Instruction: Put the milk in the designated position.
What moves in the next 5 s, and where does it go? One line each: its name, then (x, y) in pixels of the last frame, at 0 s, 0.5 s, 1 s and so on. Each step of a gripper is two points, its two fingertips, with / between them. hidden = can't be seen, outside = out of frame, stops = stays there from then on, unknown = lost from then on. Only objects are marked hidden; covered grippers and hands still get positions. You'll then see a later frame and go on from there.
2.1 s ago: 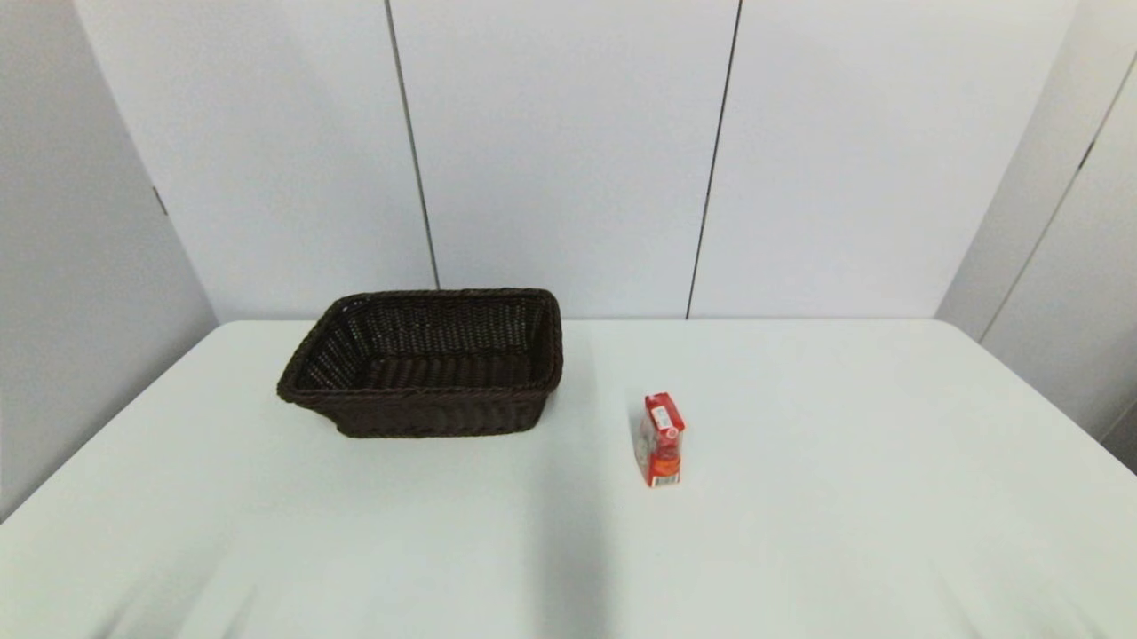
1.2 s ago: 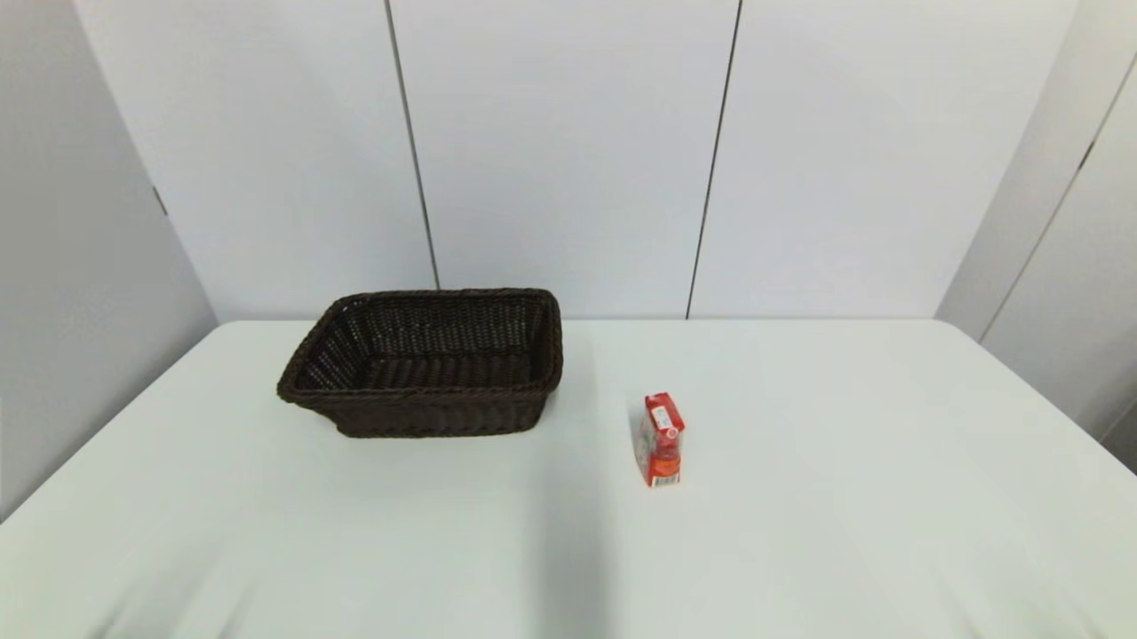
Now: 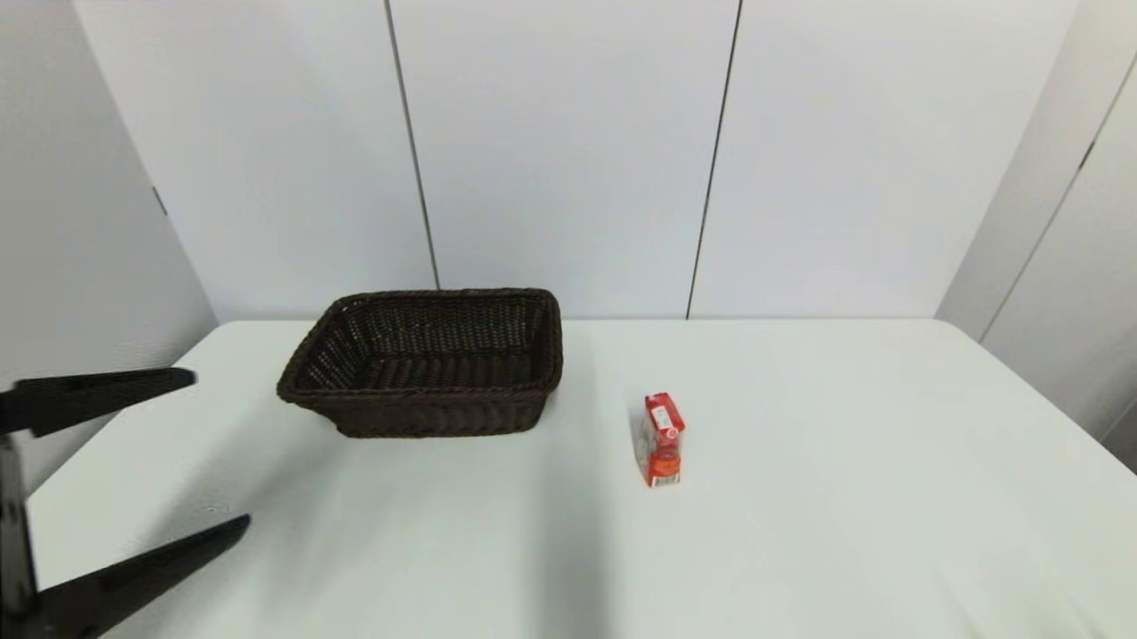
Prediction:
small red milk carton: (661, 438) (661, 438) (661, 438) hidden hidden hidden hidden hidden hidden hidden (332, 210)
robot's left gripper: (215, 381)/(269, 509) (496, 492)/outside (571, 459)/(661, 544) (595, 438)/(696, 461) (611, 450)/(705, 463) (605, 441)/(695, 451) (619, 441)/(683, 448) (642, 443)/(659, 445) (654, 442)/(673, 446) (569, 320)/(590, 325) (301, 222)/(324, 224)

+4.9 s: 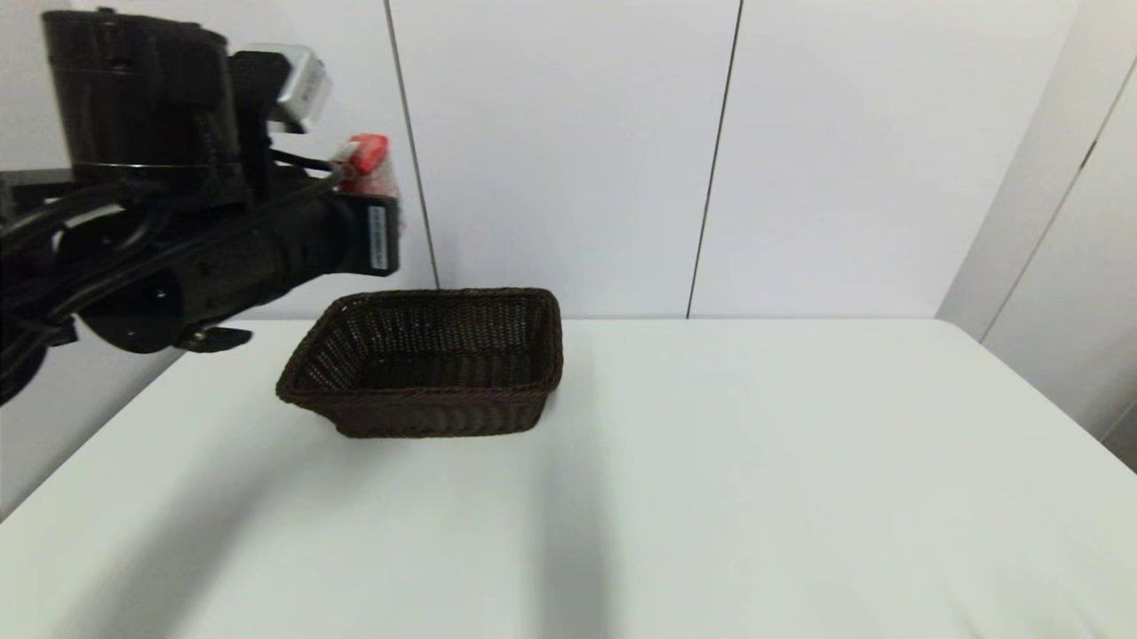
small red milk carton: (370, 193) (230, 255) (226, 288) (233, 318) (241, 347) (261, 368) (268, 378) stops
robot's left gripper: (363, 212)/(385, 216) (224, 268)/(246, 270) (207, 327)/(226, 327) (216, 324)/(232, 324) (246, 358)/(260, 358) (263, 377)/(276, 377) (257, 380)/(289, 381) (243, 374)/(297, 374) (219, 374)/(286, 374) (147, 350)/(234, 352) outside/(104, 403)

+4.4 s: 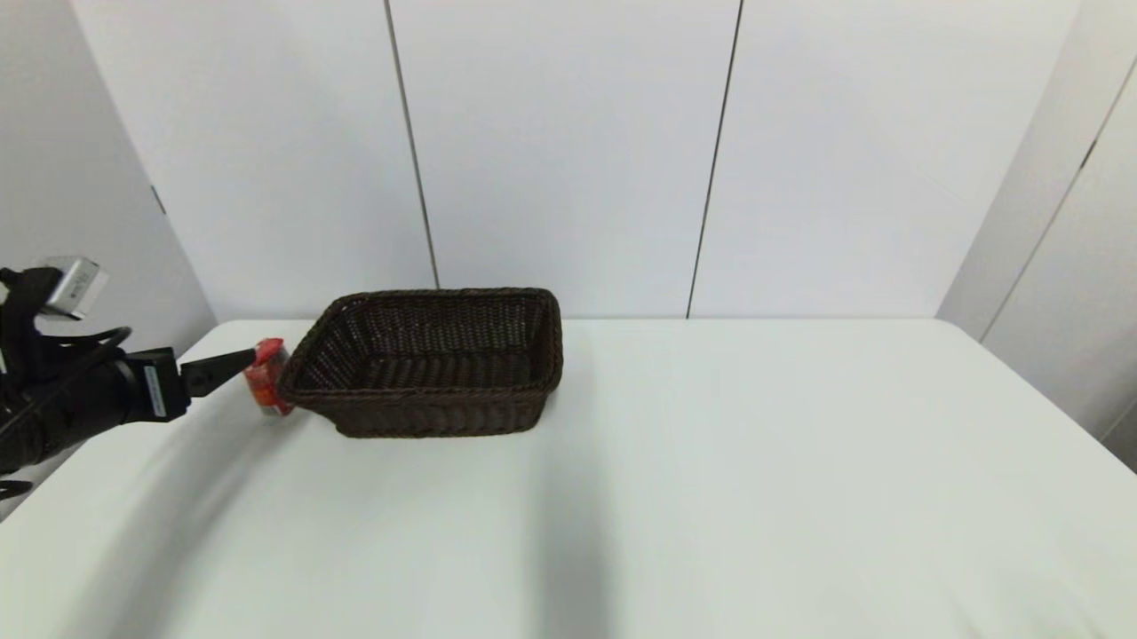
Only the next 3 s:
robot's left gripper: (168, 355)/(250, 356) (18, 365)/(138, 373) outside/(18, 589) outside outside stops

